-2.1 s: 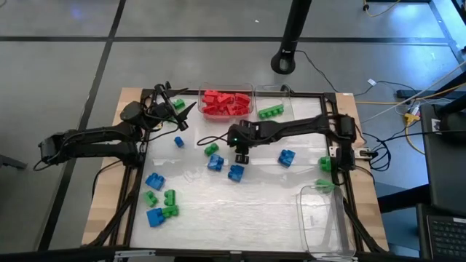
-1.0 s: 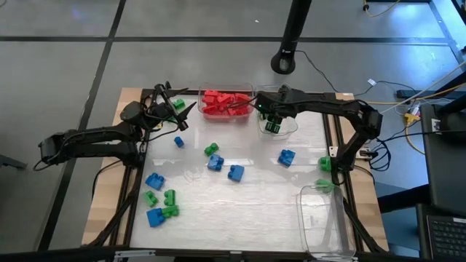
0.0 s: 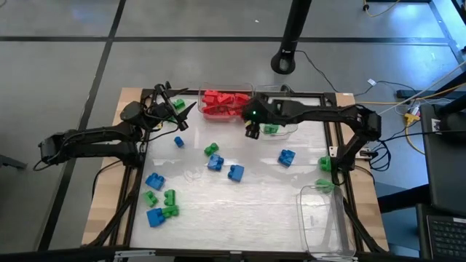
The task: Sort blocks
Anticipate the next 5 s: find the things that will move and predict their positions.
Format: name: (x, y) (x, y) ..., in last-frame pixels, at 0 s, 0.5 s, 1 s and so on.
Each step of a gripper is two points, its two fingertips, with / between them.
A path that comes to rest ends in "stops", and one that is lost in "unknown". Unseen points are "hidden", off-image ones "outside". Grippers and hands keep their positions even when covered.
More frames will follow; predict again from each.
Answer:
blue block: (216, 162) (216, 162) (216, 162) (215, 162) (211, 163) (207, 163) stops
robot's right gripper: (246, 122)/(249, 109) (229, 135)/(231, 121) (212, 144)/(212, 131) (210, 148)/(209, 135) (211, 150)/(209, 138) (213, 153)/(211, 140) (209, 155)/(207, 143) (209, 155)/(208, 149) (212, 155)/(211, 149) (230, 144)/(228, 137) (260, 123)/(260, 116)

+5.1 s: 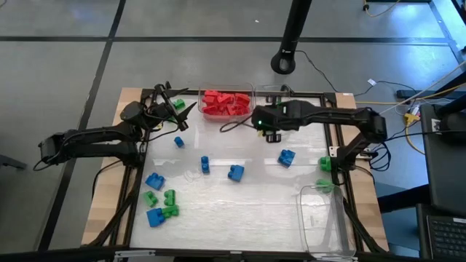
green block: (325, 164) (325, 164) (325, 164) (325, 164) (325, 164) (325, 164) (325, 164) (326, 164) (326, 164) (321, 170) (317, 175)
robot's right gripper: (266, 119)/(266, 113) (275, 115)/(276, 107) (279, 125)/(281, 113) (302, 146)/(306, 133) (314, 162)/(317, 149) (317, 161)/(318, 151) (322, 161)/(322, 154) (324, 163)/(323, 157) (326, 163)/(325, 159) (315, 160)/(315, 157) (306, 162)/(306, 161)

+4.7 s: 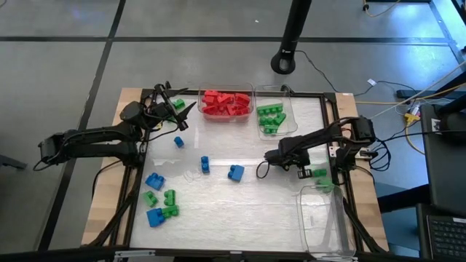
green block: (319, 172) (316, 176) (316, 175) (316, 172) (315, 169) (313, 168) (311, 167) (304, 163) hidden hidden hidden
robot's right gripper: (307, 160)/(306, 158) (311, 168)/(311, 164) (316, 180)/(312, 166) (319, 180)/(315, 168) (314, 173)/(310, 161) (316, 176)/(314, 164) (310, 171)/(307, 164) (303, 169)/(301, 163) (281, 143)/(280, 137) (280, 118)/(281, 112) (275, 115)/(279, 103)

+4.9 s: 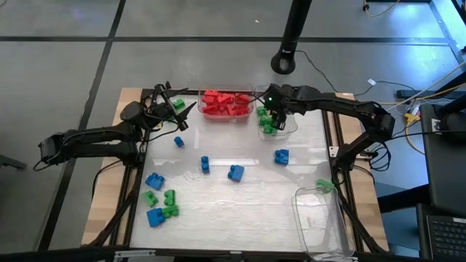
robot's right gripper: (276, 114)/(279, 104) (283, 132)/(286, 119) (295, 162)/(299, 150) (314, 183)/(322, 173) (320, 189)/(328, 180) (318, 189)/(326, 180) (318, 189)/(326, 180) (318, 187)/(326, 178) (320, 191)/(328, 182) (322, 190)/(325, 185) (322, 187)/(322, 187)

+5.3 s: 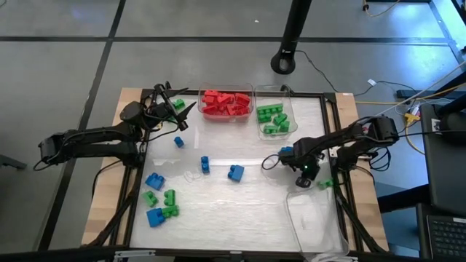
green block: (325, 184) (325, 184) (325, 183) (326, 182) (327, 182) (328, 182) (319, 170) (314, 163) stops
robot's right gripper: (314, 181)/(314, 181) (310, 175)/(310, 174) (330, 182)/(331, 181) (326, 189)/(326, 188) (322, 184)/(323, 184) (324, 185)/(325, 184) (312, 168)/(312, 167) (309, 158)/(309, 157) (311, 160)/(312, 155) (310, 157)/(307, 139) (314, 164)/(308, 147)

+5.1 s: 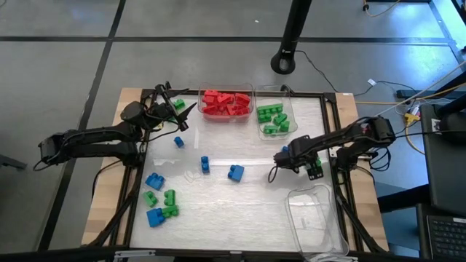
green block: (314, 164) hidden hidden hidden hidden hidden (269, 120) hidden (270, 121) stops
robot's left gripper: (189, 90)/(197, 102) (189, 90)/(197, 102) (189, 89)/(197, 102) (189, 89)/(197, 102) (189, 89)/(197, 102) (189, 89)/(197, 102) (190, 91)/(197, 104) (192, 95)/(198, 108) (211, 113)/(213, 127) (197, 143)/(199, 156) (174, 175)/(180, 184)
robot's right gripper: (316, 167)/(310, 151) (319, 171)/(313, 155) (319, 167)/(315, 156) (315, 166)/(313, 158) (309, 161)/(307, 153) (279, 136)/(277, 128) (274, 112)/(274, 103) (270, 121)/(271, 106) (242, 151)/(240, 137) (244, 170)/(239, 157) (244, 170)/(240, 156)

